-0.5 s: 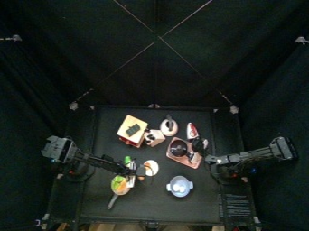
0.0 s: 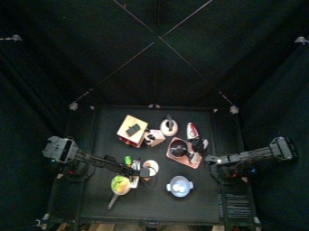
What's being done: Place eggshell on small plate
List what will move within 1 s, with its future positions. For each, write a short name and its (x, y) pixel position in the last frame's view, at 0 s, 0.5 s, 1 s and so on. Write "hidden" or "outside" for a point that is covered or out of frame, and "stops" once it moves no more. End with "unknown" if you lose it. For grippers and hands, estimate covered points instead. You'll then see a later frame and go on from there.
brown eggshell: (146, 177) (150, 170) (151, 171)
robot's left gripper: (146, 178) (151, 170) (151, 170)

